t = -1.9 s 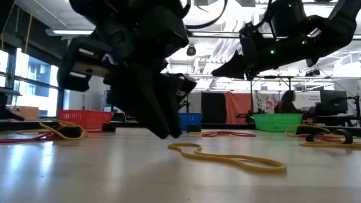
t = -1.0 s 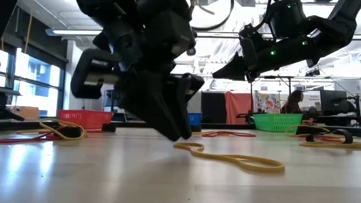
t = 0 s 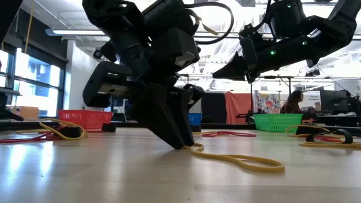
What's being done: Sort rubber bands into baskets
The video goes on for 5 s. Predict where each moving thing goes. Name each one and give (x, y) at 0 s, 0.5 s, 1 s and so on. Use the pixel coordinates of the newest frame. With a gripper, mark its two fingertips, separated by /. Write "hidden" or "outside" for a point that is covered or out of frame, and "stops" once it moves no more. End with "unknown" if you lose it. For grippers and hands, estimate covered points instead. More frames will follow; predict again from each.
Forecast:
yellow rubber band: (229, 157) (219, 149) (195, 108) (163, 50) (148, 37) (110, 42) hidden hidden hidden hidden hidden
robot's left gripper: (187, 150)/(179, 152) (177, 151)/(177, 151) (182, 67)/(182, 67) (172, 17)/(172, 17) (143, 13)/(143, 13) (119, 39)/(119, 39) (101, 77)/(101, 77) (89, 98)/(89, 98) (94, 92)/(95, 93) (106, 57)/(104, 56) (38, 38)/(38, 38)

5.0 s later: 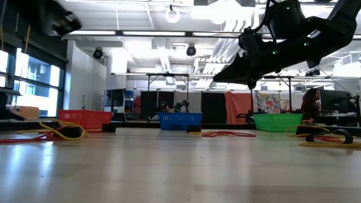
robot's left gripper: (38, 38)/(38, 38) outside outside outside outside outside outside outside outside outside outside

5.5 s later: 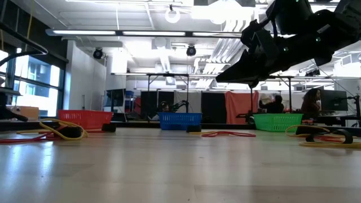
black band loop: hidden hidden (9, 91) (121, 86) (160, 84) (169, 94) (169, 107) hidden hidden hidden hidden
robot's left gripper: outside outside outside (131, 86)/(131, 86) (170, 80)/(170, 80) (176, 96)/(176, 96) (178, 94)/(179, 94) (177, 65)/(178, 64) (176, 33)/(176, 33) (127, 2)/(126, 1) outside
robot's right gripper: (216, 80)/(216, 80) (216, 80)/(216, 80) (216, 80)/(216, 80) (216, 81)/(216, 81) (216, 81)/(216, 81) (217, 82)/(217, 82) (217, 83)/(217, 83) (217, 83)/(217, 83) (216, 80)/(216, 80) (214, 71)/(214, 71) (216, 70)/(216, 70)

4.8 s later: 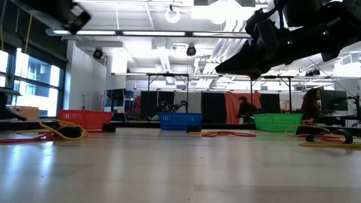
yellow rubber band: hidden hidden hidden hidden hidden hidden (75, 66) (95, 77) (90, 93) (86, 108) hidden
robot's left gripper: (60, 23)/(58, 22) outside outside outside outside outside (81, 57)/(81, 57) (92, 73)/(92, 73) (87, 88)/(87, 88) (86, 105)/(87, 105) (95, 96)/(98, 97)

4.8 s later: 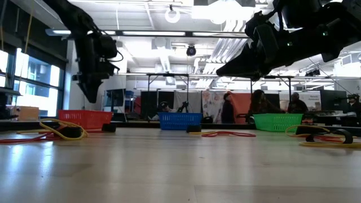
red rubber band: (228, 134) (228, 134) (228, 134) (228, 134) (228, 134) (228, 134) (228, 134) (228, 134) (228, 134) (232, 134) (226, 127)
robot's left gripper: (92, 101)/(94, 101) (99, 85)/(102, 86) (111, 58)/(114, 56) (133, 35)/(132, 30) (133, 24)/(126, 18) (121, 14)/(115, 10) (114, 11)/(114, 11) (117, 20)/(117, 20) (117, 22)/(117, 22) stops
robot's right gripper: (217, 73)/(217, 73) (217, 73)/(217, 73) (217, 73)/(217, 73) (217, 74)/(217, 74) (216, 71)/(216, 71) (216, 79)/(216, 79) (217, 73)/(219, 75) (231, 121)/(233, 119) (230, 136)/(230, 133) (231, 136)/(231, 136) (230, 122)/(230, 122)

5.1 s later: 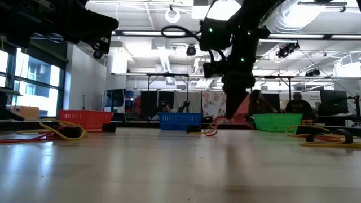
red rubber band: (223, 125) (214, 118) (227, 133) (224, 131) (222, 130) (218, 107) (247, 75) (265, 87) hidden hidden hidden
robot's left gripper: (117, 24)/(117, 23) (117, 24)/(117, 24) (117, 24)/(117, 24) (117, 25)/(117, 25) (116, 26)/(116, 26) (116, 26)/(116, 26) (116, 26)/(116, 26) (116, 26)/(116, 26) (116, 26)/(116, 26) (120, 29)/(120, 29) (124, 34)/(124, 34)
robot's right gripper: (227, 118)/(227, 118) (223, 111)/(223, 111) (232, 128)/(234, 126) (239, 139)/(241, 138) (230, 128)/(230, 128) (224, 92)/(224, 92) (254, 60)/(254, 60) (276, 77)/(276, 77) (276, 92)/(276, 92) (274, 99)/(281, 96) (255, 96)/(255, 96)

